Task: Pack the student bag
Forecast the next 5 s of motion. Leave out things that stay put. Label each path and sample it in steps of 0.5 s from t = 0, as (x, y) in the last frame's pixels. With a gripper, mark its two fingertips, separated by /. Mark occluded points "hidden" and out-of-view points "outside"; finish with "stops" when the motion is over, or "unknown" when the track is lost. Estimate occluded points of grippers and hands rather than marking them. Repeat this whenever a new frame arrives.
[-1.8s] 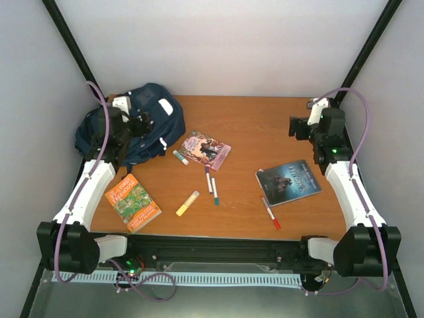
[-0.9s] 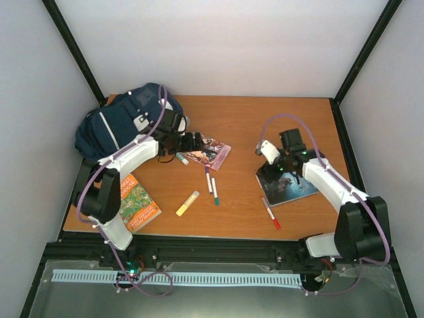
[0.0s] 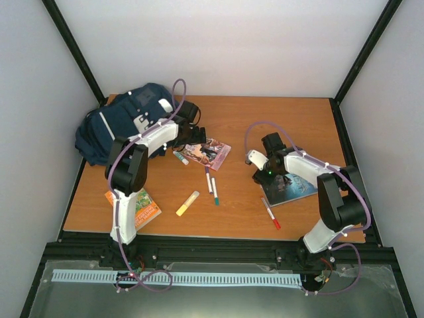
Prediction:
pink book: (205, 150) (205, 150) (211, 148) (216, 146) (234, 144) (257, 151) stops
green and white glue stick: (180, 157) (180, 158) (180, 158) (179, 158) (181, 156) (187, 151) (193, 143) (194, 141) (193, 142) (192, 160) (201, 185)
robot's left gripper: (182, 144)/(204, 141) (180, 148)/(200, 142) (178, 153)/(199, 146) (184, 148)/(204, 140) (209, 139)/(228, 133) (227, 145)/(248, 143) (184, 137)/(204, 131) (187, 143)/(202, 138) (187, 146)/(192, 145) (189, 158)/(193, 158) (199, 203)/(204, 204)
robot's right gripper: (256, 182)/(263, 170) (260, 184)/(268, 172) (268, 193)/(275, 182) (264, 192)/(272, 180) (261, 182)/(271, 171) stops

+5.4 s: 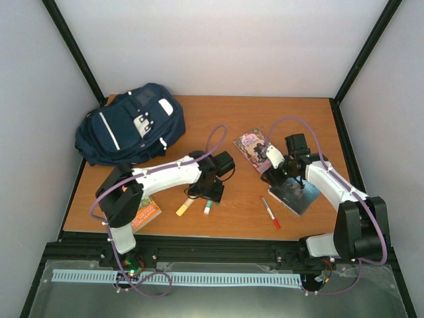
navy backpack: (131, 125) (131, 125) (132, 125) (147, 128) (161, 131) (163, 130) (165, 130) (176, 127) (195, 129) (212, 136) (215, 137)
pink book: (258, 152) (258, 152) (258, 152) (258, 152) (258, 152) (258, 152) (258, 152) (258, 152) (262, 154) (272, 160) (274, 160)
dark blue Wuthering Heights book: (295, 186) (295, 186) (295, 186) (295, 186) (295, 186) (295, 186) (295, 186) (295, 186) (298, 187) (305, 190) (305, 190)
purple-capped marker: hidden (209, 180) (209, 180) (209, 180) (209, 180) (209, 180) (209, 180) (209, 180) (212, 182) (217, 187) (217, 187)
green-capped marker: (215, 191) (215, 191) (215, 191) (215, 191) (215, 191) (215, 191) (215, 191) (215, 191) (217, 194) (221, 198) (222, 199)
robot's left gripper: (198, 194)/(215, 199) (138, 151)/(162, 142) (145, 160)/(162, 149) (179, 151)/(179, 151) (211, 145)/(224, 140) (141, 145)/(162, 133) (125, 165)/(137, 149) (154, 157)/(156, 156) (184, 160)/(186, 158) (186, 169)/(193, 164) (167, 161)/(188, 150)
robot's right gripper: (262, 179)/(271, 169) (260, 179)/(270, 169) (259, 180)/(268, 170) (259, 180)/(268, 170) (259, 180)/(268, 171) (259, 182)/(268, 172) (259, 182)/(268, 172) (259, 182)/(268, 173) (259, 183)/(268, 173) (259, 182)/(269, 173) (255, 164)/(267, 155)

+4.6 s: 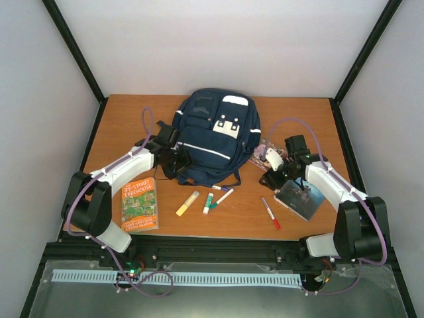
navy backpack: (215, 137) (215, 137) (213, 137) (201, 138) stops
robot's left gripper: (182, 174)/(195, 165) (163, 154)/(183, 145) (171, 162)/(186, 155) (169, 170)/(183, 164) (157, 158)/(179, 150) (176, 143)/(198, 141) (234, 128)/(258, 136) (268, 154)/(285, 160) (266, 177)/(282, 179) (280, 185)/(294, 185) (286, 189)/(300, 185)
robot's right gripper: (260, 182)/(269, 173) (250, 158)/(262, 151) (237, 159)/(247, 155) (230, 154)/(240, 150) (251, 144)/(264, 140) (297, 161)/(318, 156) (328, 184)/(347, 186) (323, 194)/(336, 194) (322, 198)/(332, 198) (321, 197)/(328, 198) (320, 196)/(326, 196)

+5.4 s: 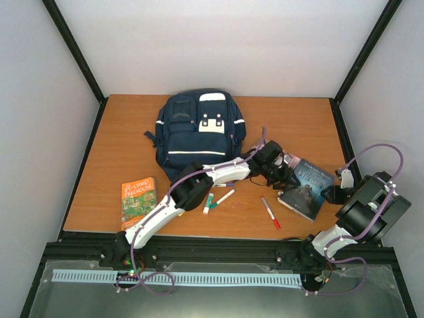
dark blue Wuthering Heights book: (307, 189) (310, 193) (295, 173) (249, 140) (217, 130) (220, 124) (225, 122) (238, 129) (251, 137) (255, 142) (258, 145)
robot's left gripper: (293, 190)/(301, 186) (298, 190)/(302, 188) (292, 180)/(296, 179) (231, 138)/(234, 137) (200, 136)/(203, 135) (207, 123)/(208, 122) (210, 128)/(211, 127) (209, 131)/(212, 130) (189, 138)/(203, 134) (172, 163)/(186, 162) (197, 165)/(207, 170)
robot's right gripper: (321, 194)/(327, 195) (322, 193)/(331, 193) (334, 165)/(355, 163) (292, 148)/(309, 142) (250, 142)/(261, 138) (236, 133)/(238, 129) (239, 132)/(236, 131) (237, 133)/(237, 133) (257, 142)/(258, 142) (264, 155)/(266, 155) (266, 154)/(268, 154)

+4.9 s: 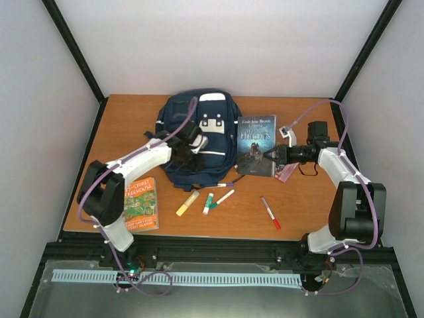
navy backpack: (201, 138) (201, 137) (201, 134) (203, 133) (205, 132) (205, 131) (205, 131) (205, 129) (203, 129) (199, 132) (198, 134)
dark blue Wuthering Heights book: (256, 146) (267, 143) (278, 140) (281, 140) (284, 140) (285, 140) (285, 140) (279, 142) (266, 149) (249, 160) (237, 171)
purple-capped marker: (220, 185) (222, 184) (227, 182) (230, 182) (233, 181) (234, 181) (234, 181) (234, 181) (232, 182) (227, 184) (225, 185)
robot's left gripper: (191, 164)/(203, 168) (205, 168)/(214, 175) (217, 162)/(217, 162) (235, 147)/(235, 147) (220, 150)/(227, 156) (216, 159)/(223, 166) (219, 162)/(225, 168) (220, 159)/(220, 159) (217, 141)/(217, 142) (214, 140)/(214, 141) (209, 135)/(209, 135)
robot's right gripper: (265, 154)/(266, 154) (275, 151)/(277, 151) (285, 149)/(287, 150) (289, 148)/(292, 149) (290, 148)/(292, 149) (289, 149)/(292, 150) (289, 149)/(291, 150) (288, 149)/(290, 151) (276, 152)/(278, 153) (259, 170)/(261, 171) (246, 183)/(248, 184)

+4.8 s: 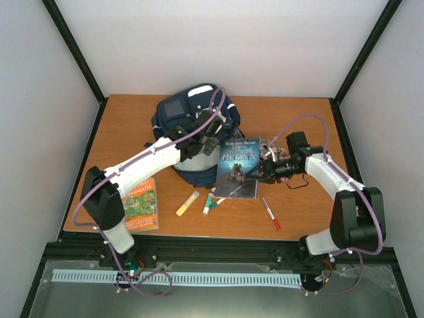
dark blue Wuthering Heights book: (238, 168) (237, 177) (214, 171) (209, 169) (205, 157) (206, 156) (206, 156) (206, 157) (206, 155) (205, 149) hidden
purple-capped marker: (225, 185) hidden (231, 185) (235, 184) (235, 184) (235, 184) hidden hidden hidden (235, 184) (235, 184)
robot's right gripper: (247, 176)/(248, 178) (246, 185)/(248, 186) (224, 174)/(225, 176) (218, 172)/(219, 174) (213, 161)/(215, 162) (221, 161)/(228, 161) (230, 180)/(235, 172) (215, 186)/(216, 174) (213, 181)/(213, 175) (212, 171)/(212, 168) (214, 158)/(214, 155)

